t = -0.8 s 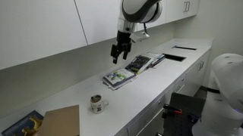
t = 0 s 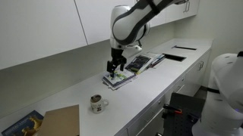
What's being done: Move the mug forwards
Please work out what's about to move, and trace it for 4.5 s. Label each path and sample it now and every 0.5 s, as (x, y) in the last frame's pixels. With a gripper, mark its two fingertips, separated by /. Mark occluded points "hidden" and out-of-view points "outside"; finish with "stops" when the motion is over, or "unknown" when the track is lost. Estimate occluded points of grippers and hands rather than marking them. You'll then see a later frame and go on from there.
white patterned mug: (98, 104) (98, 104) (98, 104) (98, 104) (99, 105) (104, 104) (109, 103) (114, 103) (118, 104) (122, 105)
black robot gripper: (112, 77)/(121, 71) (105, 89)/(115, 82) (99, 97)/(110, 90) (97, 101)/(107, 95) (100, 100)/(104, 98) (105, 99)/(106, 98) (110, 98)/(111, 97) (114, 98)/(116, 97) (118, 99)/(120, 98) (122, 100)/(124, 99)

